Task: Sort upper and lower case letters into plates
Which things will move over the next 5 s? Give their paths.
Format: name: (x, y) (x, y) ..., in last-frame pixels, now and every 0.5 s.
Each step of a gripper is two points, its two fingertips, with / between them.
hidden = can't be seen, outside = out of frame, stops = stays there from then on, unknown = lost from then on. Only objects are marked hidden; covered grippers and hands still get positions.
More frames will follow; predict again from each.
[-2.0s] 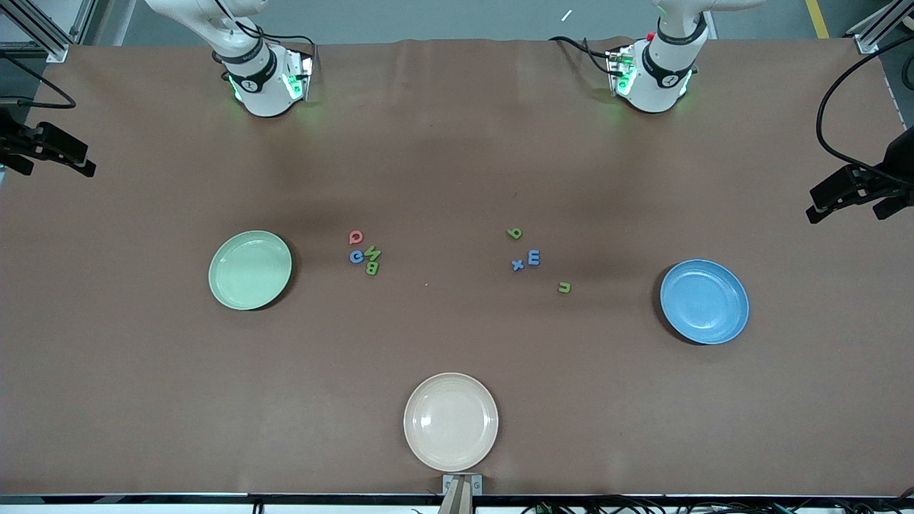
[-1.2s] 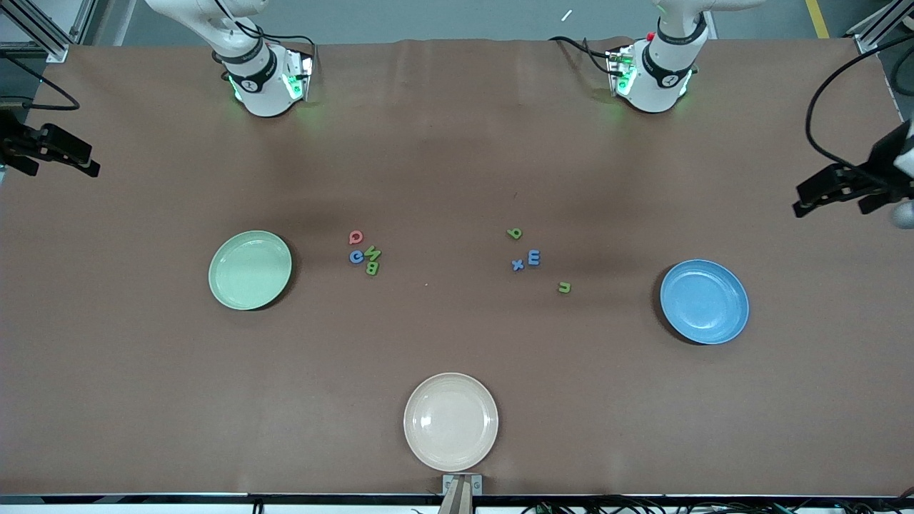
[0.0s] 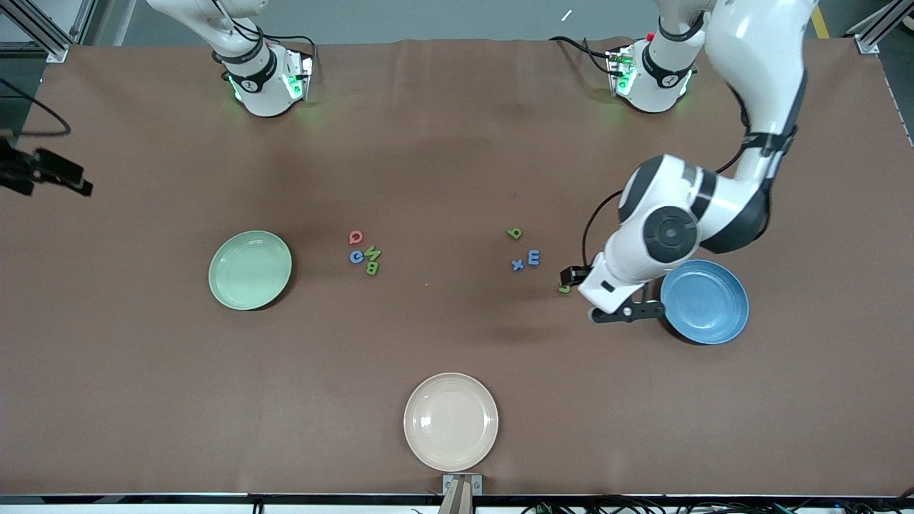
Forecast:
robot's left gripper: (572, 283)/(614, 278) (554, 283)/(592, 280) (552, 283)/(583, 283) (551, 289)/(575, 288) (554, 288)/(573, 288) (557, 290)/(571, 291) (562, 295)/(573, 295) (617, 288)/(629, 288) (680, 283)/(692, 285) (719, 290)/(731, 292) (722, 290)/(734, 292)
robot's right gripper: (36, 192)/(90, 192) (89, 232)/(135, 236) (193, 250)/(232, 257) (298, 247)/(333, 256) (323, 239)/(357, 247) (329, 231)/(361, 238) (340, 235)/(366, 240) (346, 237)/(360, 240) (320, 249)/(333, 253) (248, 268)/(261, 269) (243, 261)/(257, 261)

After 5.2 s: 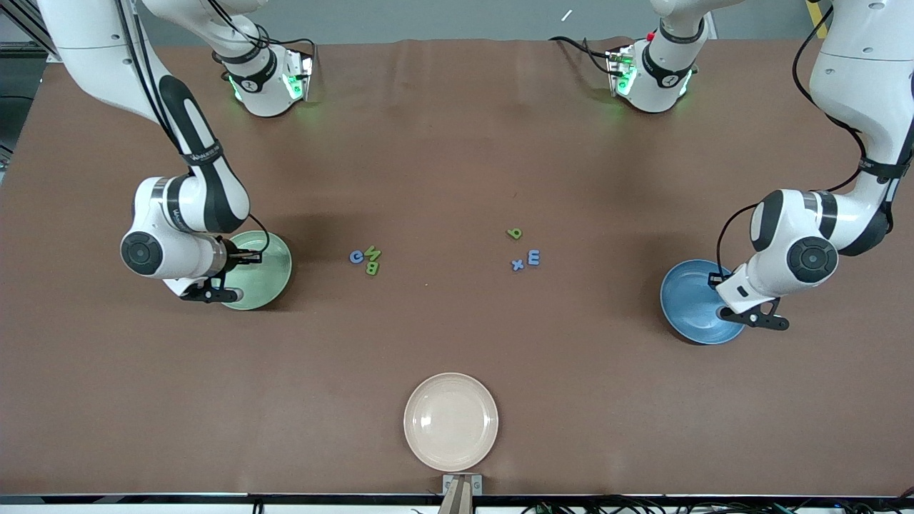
blue letter G: (356, 257) (356, 257) (356, 257) (356, 257) (356, 257) (356, 257) hidden hidden hidden hidden (255, 265)
robot's left gripper: (721, 290)/(733, 292) (720, 290)/(733, 292) (697, 293)/(737, 301) (632, 291)/(672, 293) (558, 268)/(597, 267) (531, 265)/(567, 263) (525, 258)/(557, 257) (523, 254)/(550, 254) (527, 256)/(547, 256) (531, 257)/(541, 257) (535, 266)/(545, 265)
robot's right gripper: (245, 257)/(259, 257) (249, 252)/(262, 252) (232, 257)/(267, 260) (286, 256)/(322, 268) (330, 250)/(356, 271) (333, 245)/(355, 269) (342, 246)/(360, 266) (352, 251)/(360, 261) (349, 249)/(357, 258) (284, 260)/(295, 267) (243, 263)/(255, 269)

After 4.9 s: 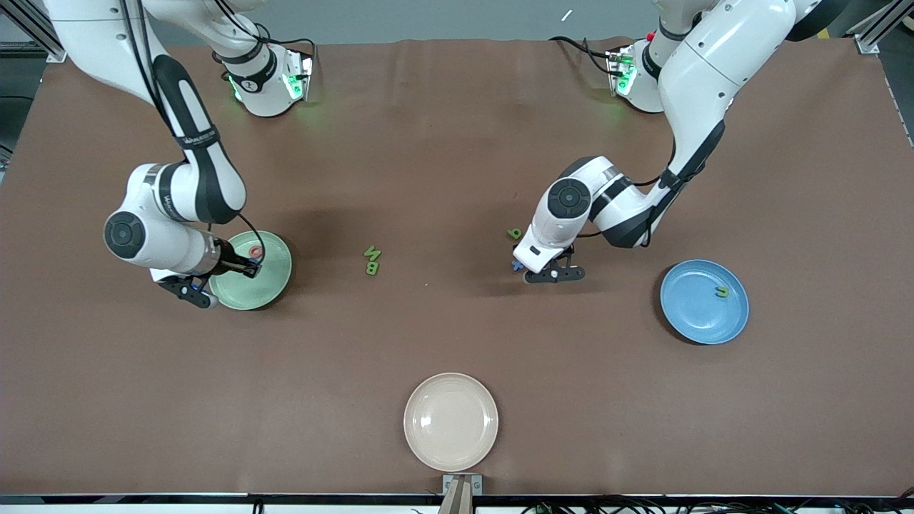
blue letter G: (253, 266) (264, 263) (276, 260) (274, 260) hidden (274, 260) (274, 260) hidden hidden hidden hidden
robot's left gripper: (532, 262)/(542, 262) (573, 285)/(584, 285) (645, 295)/(656, 296) (696, 300)/(708, 302) (707, 314)/(718, 316) (713, 316)/(725, 317) (713, 316)/(726, 318) (702, 311)/(740, 317) (652, 294)/(694, 295) (572, 281)/(612, 273) (525, 279)/(560, 264)
robot's right gripper: (246, 263)/(258, 269) (255, 263)/(266, 268) (267, 258)/(283, 264) (245, 255)/(281, 267) (290, 262)/(327, 269) (343, 270)/(379, 274) (358, 271)/(387, 275) (362, 272)/(383, 275) (364, 270)/(383, 273) (362, 265)/(372, 267) (277, 270)/(288, 271)

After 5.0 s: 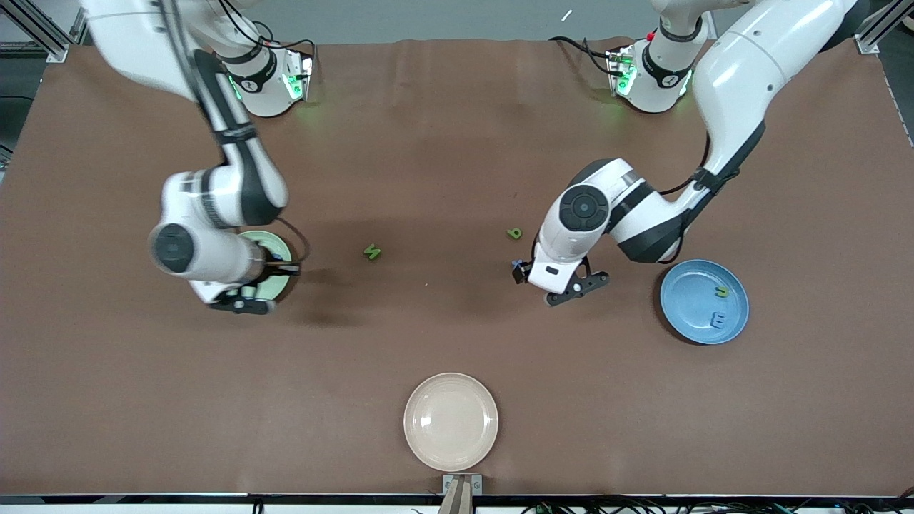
robot's left gripper: (526, 279)/(562, 264) (504, 279)/(537, 263) (503, 271)/(530, 258) (509, 269)/(529, 260) (510, 268)/(523, 263) (512, 268)/(522, 264) (541, 286)/(551, 282) (612, 286)/(623, 284) (686, 279)/(698, 279) (701, 282)/(712, 283) (697, 280)/(708, 281)
robot's right gripper: (283, 270)/(294, 271) (232, 282)/(243, 283) (229, 286)/(240, 287) (224, 279)/(254, 282) (292, 261)/(330, 266) (337, 243)/(366, 263) (364, 231)/(389, 252) (363, 238)/(384, 256) (366, 242)/(382, 257) (369, 247)/(378, 255) (326, 257)/(336, 264)

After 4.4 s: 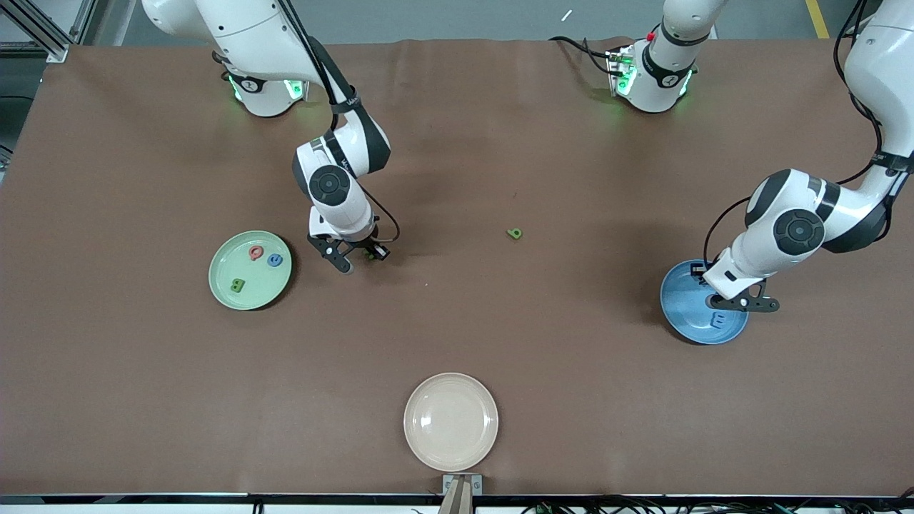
green letter N: (371, 253) hidden hidden hidden (261, 286) stops
robot's left gripper: (703, 281)/(714, 282) (697, 280)/(708, 281) (695, 279)/(706, 280) (687, 283)/(718, 285) (641, 262)/(681, 264) (554, 237)/(593, 232) (520, 247)/(554, 233) (506, 246)/(539, 232) (498, 235)/(528, 224) (506, 231)/(528, 224) (506, 232)/(524, 226)
robot's right gripper: (370, 246)/(379, 254) (343, 253)/(353, 261) (260, 268)/(272, 273) (252, 277)/(263, 281) (252, 279)/(268, 285) (224, 270)/(261, 279) (135, 269)/(180, 270) (93, 268)/(141, 267) (60, 265)/(114, 262) (61, 256)/(115, 254) (66, 254)/(119, 251)

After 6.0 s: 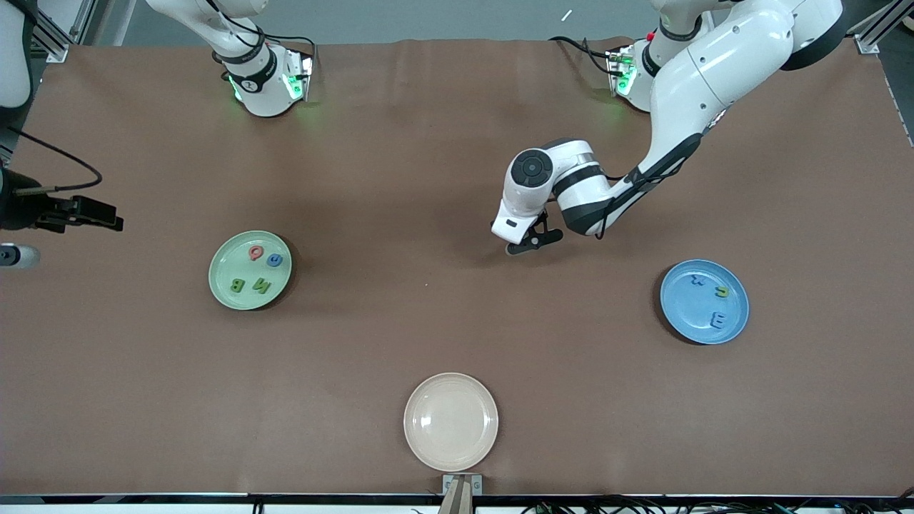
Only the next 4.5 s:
robot's left gripper: (513, 233)/(519, 231) (514, 238)/(519, 236) (535, 248)/(539, 246) (603, 258)/(608, 257) (677, 274)/(682, 273) (703, 298)/(708, 298) (704, 304)/(708, 304) (702, 304)/(712, 304) (690, 309)/(729, 309) (698, 307)/(739, 306)
robot's right gripper: (67, 227)/(120, 224) (55, 192)/(110, 189) (44, 176)/(100, 173) stops

